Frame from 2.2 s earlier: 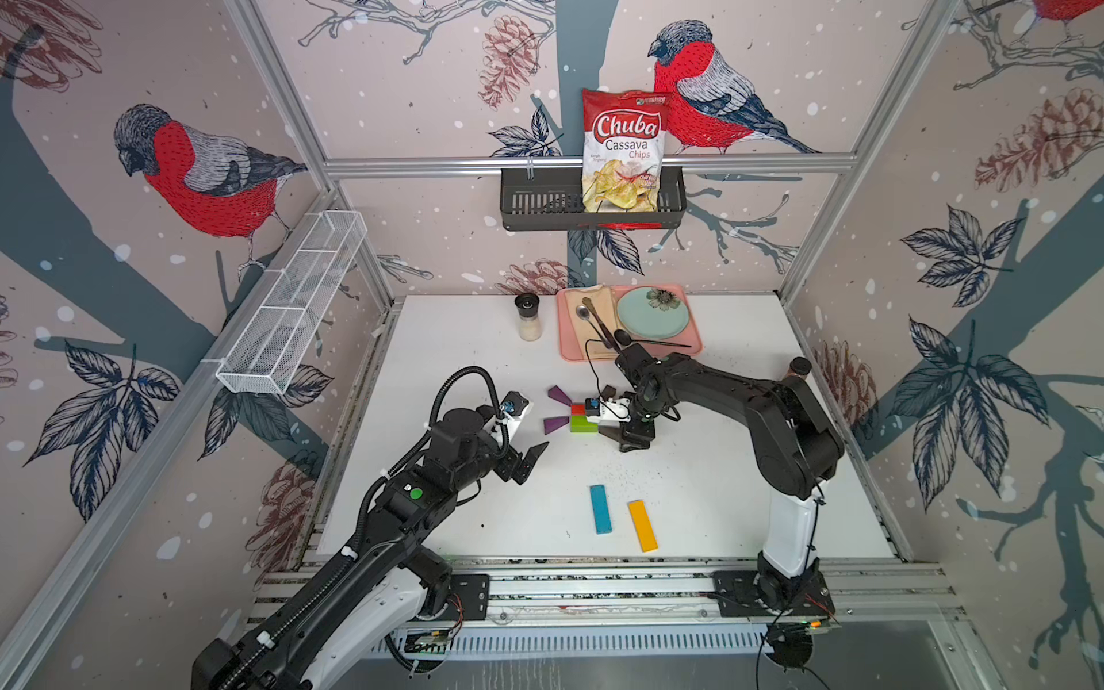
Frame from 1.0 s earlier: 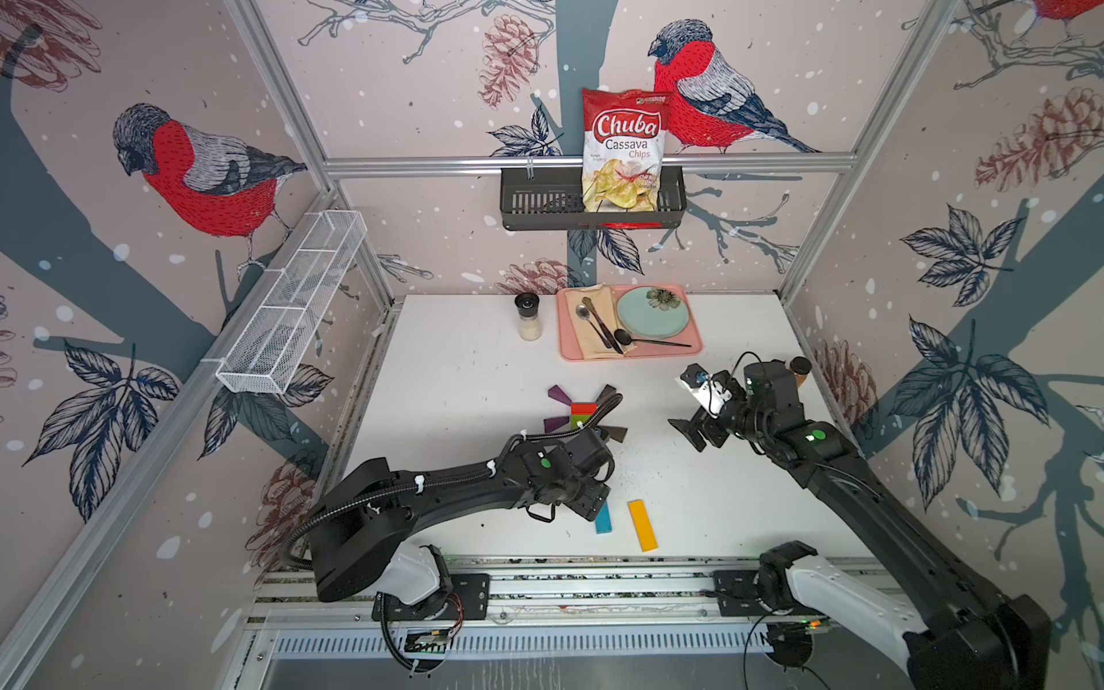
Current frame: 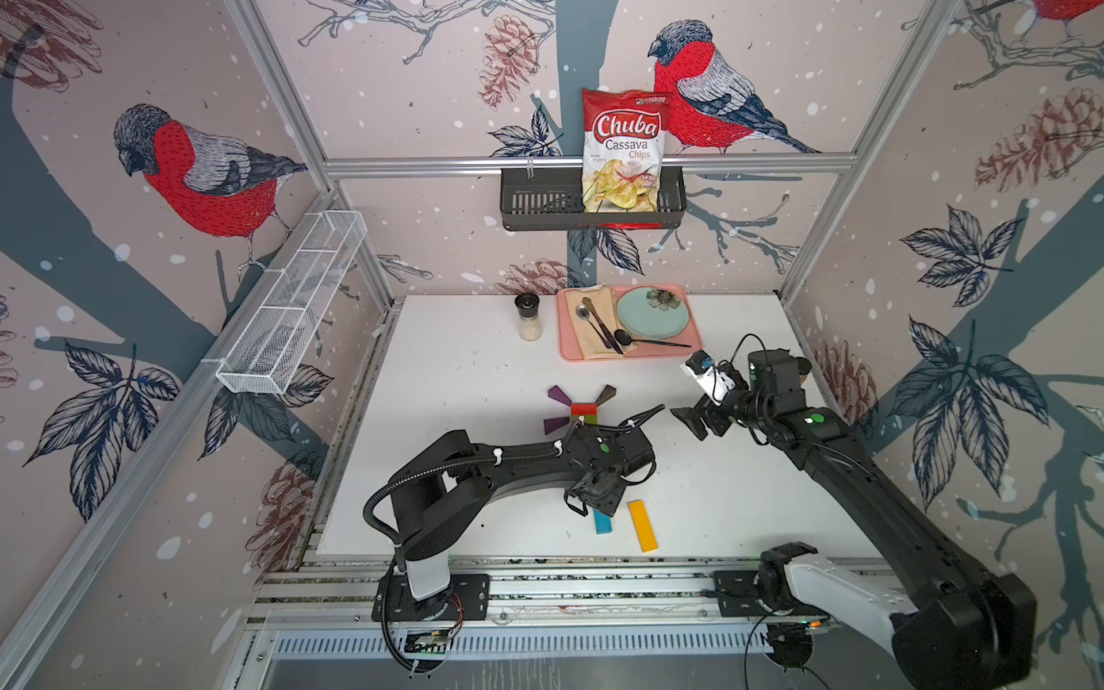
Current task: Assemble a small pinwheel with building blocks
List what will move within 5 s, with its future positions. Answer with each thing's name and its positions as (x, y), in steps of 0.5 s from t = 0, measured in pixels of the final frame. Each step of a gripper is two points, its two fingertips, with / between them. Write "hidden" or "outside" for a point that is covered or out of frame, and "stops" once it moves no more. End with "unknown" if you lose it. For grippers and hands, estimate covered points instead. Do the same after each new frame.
blue rectangular block: (600, 509) (600, 509) (592, 512) (592, 512) (592, 512) (590, 509) (583, 489) (586, 469) (585, 458) stops
robot's left gripper: (584, 490)/(608, 503) (586, 489)/(608, 501) (579, 494)/(600, 506) (579, 497)/(600, 507) (579, 503)/(601, 512) (586, 500)/(603, 507) (578, 482)/(591, 484) (582, 462)/(595, 463) (580, 450)/(593, 451) stops

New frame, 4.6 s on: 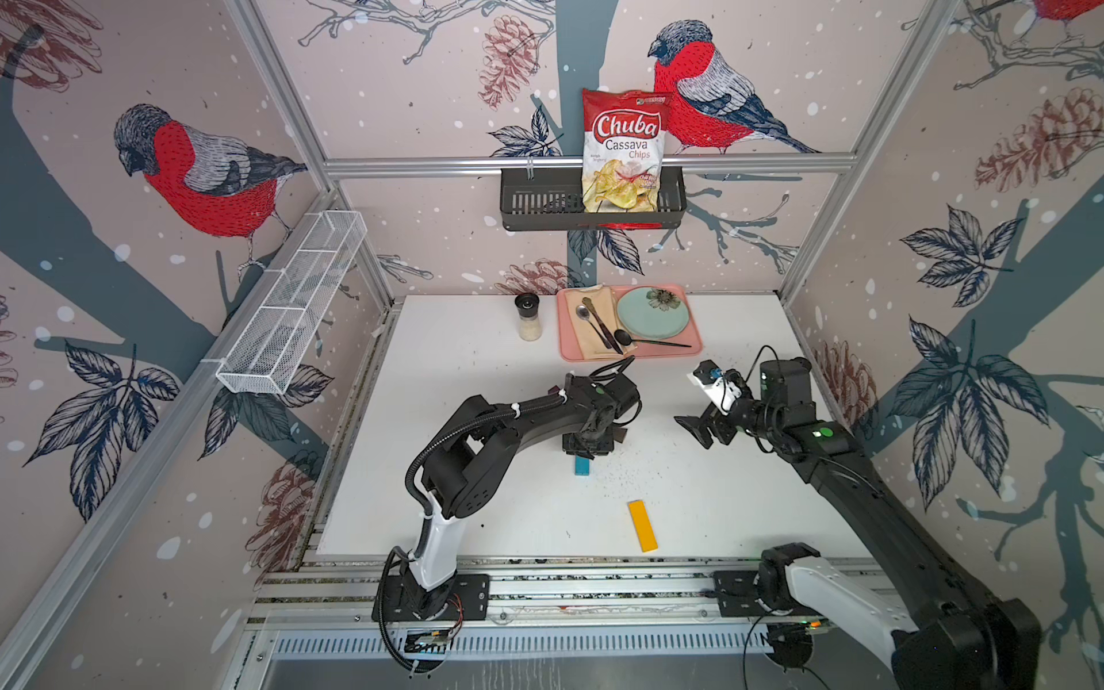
robot's left gripper: (576, 447)/(594, 448) (578, 445)/(597, 445) (576, 460)/(594, 461) (577, 462)/(593, 463) (577, 462)/(594, 464) (577, 463)/(593, 465) (577, 462)/(592, 463) (574, 459)/(598, 461) (560, 432)/(586, 433) (543, 444)/(558, 446) (553, 437)/(568, 441)
robot's right gripper: (676, 417)/(703, 382) (676, 417)/(703, 382) (677, 419)/(703, 383) (677, 419)/(703, 384) (677, 419)/(703, 384) (677, 419)/(703, 384) (676, 419)/(702, 383) (677, 419)/(703, 383) (671, 435)/(696, 400) (659, 422)/(691, 394) (653, 435)/(679, 412)

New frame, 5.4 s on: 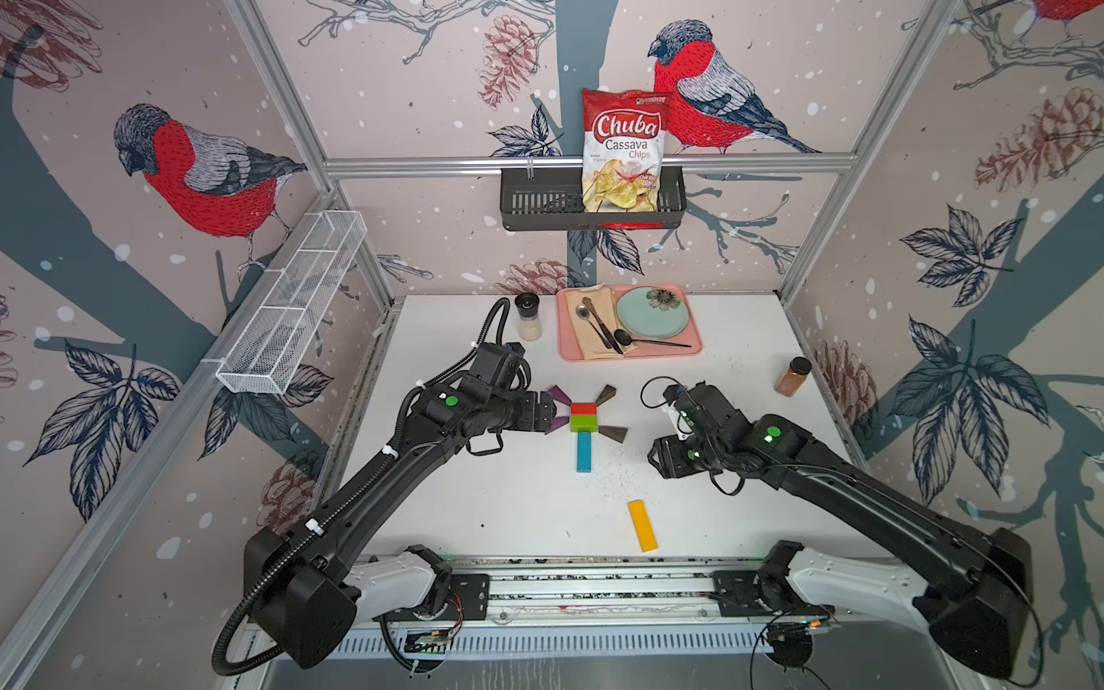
orange rectangular block: (642, 524) (642, 524) (642, 524) (641, 524) (632, 521) (598, 506) (589, 502) stops
robot's left gripper: (514, 409)/(555, 411) (509, 396)/(548, 381) (490, 402)/(529, 386) (492, 405)/(530, 390) (483, 407)/(523, 393) (458, 403)/(500, 386) (454, 393)/(495, 373) stops
robot's right gripper: (648, 458)/(675, 452) (649, 491)/(677, 484) (628, 517)/(655, 511) (632, 528)/(655, 525) (629, 525)/(642, 523) (591, 502)/(603, 501) (585, 506)/(597, 503) (580, 504)/(593, 502) (583, 511)/(595, 510) (579, 505)/(591, 504) (579, 500)/(591, 500)

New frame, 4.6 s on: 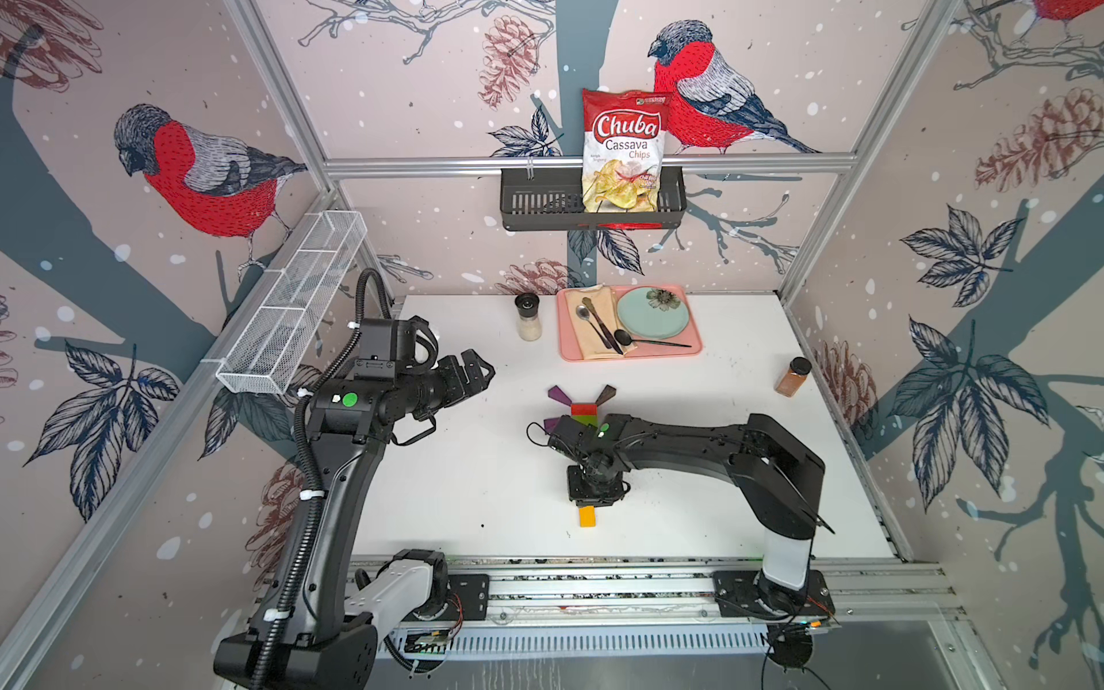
robot's left gripper: (453, 391)/(493, 370) (454, 391)/(494, 370) (454, 391)/(494, 370) (454, 390)/(494, 369) (454, 390)/(495, 369) (453, 390)/(494, 370) (451, 381)/(492, 363) (437, 396)/(480, 392) (424, 407)/(466, 398) (424, 392)/(466, 386) (424, 387)/(467, 382)
robot's right gripper: (579, 504)/(591, 504) (579, 500)/(591, 500) (578, 495)/(590, 496) (578, 493)/(590, 493) (576, 491)/(592, 491) (560, 478)/(605, 479) (591, 394)/(637, 398) (704, 386)/(747, 385) (717, 395)/(759, 394) (725, 383)/(768, 389) (731, 379)/(774, 387)

